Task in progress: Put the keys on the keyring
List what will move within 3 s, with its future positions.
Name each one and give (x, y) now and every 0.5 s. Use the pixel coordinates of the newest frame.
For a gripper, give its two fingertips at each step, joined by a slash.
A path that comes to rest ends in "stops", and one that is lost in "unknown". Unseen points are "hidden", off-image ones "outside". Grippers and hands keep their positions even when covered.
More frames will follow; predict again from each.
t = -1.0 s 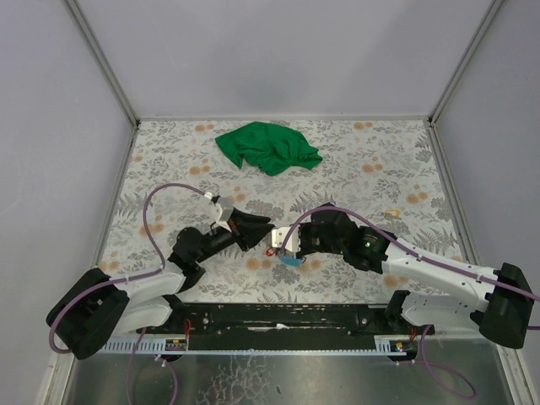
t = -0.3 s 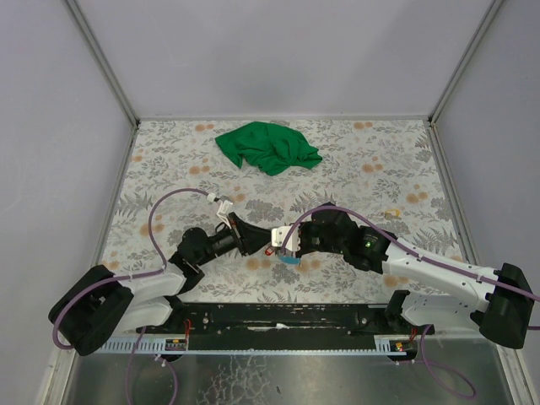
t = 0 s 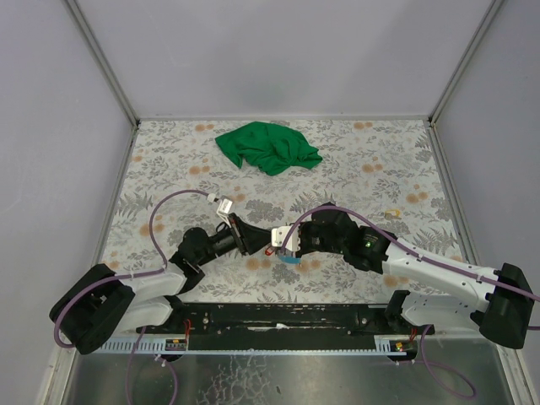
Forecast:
grey keyring with blue handle: (287, 252) (283, 247) (266, 210) (275, 219) stops
key with red tag: (269, 251) (265, 249) hidden (247, 207) stops
robot's left gripper: (273, 232)/(275, 234) (268, 229)/(271, 230) (241, 219)/(252, 220) (230, 224)/(251, 223) (217, 213)/(239, 209) (204, 191)/(229, 186) (187, 191)/(215, 186)
robot's right gripper: (288, 231)/(288, 231) (282, 224)/(282, 224) (283, 187)/(283, 187) (308, 222)/(308, 222) (307, 233)/(331, 222) (332, 202)/(363, 197) (358, 203)/(391, 200)

